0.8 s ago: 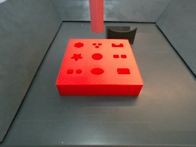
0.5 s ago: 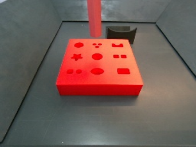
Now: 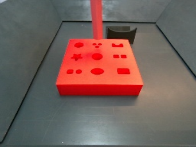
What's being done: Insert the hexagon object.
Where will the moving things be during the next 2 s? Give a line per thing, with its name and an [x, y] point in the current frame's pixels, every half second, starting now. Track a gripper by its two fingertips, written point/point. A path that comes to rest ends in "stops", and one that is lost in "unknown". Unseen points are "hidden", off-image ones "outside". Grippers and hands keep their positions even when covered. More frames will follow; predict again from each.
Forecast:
red hexagonal peg: [96, 15] [85, 17] [75, 20] [75, 25] [78, 32]
robot gripper: outside outside [66, 6]/[79, 6] [67, 12]/[79, 12] [71, 22]/[82, 22]

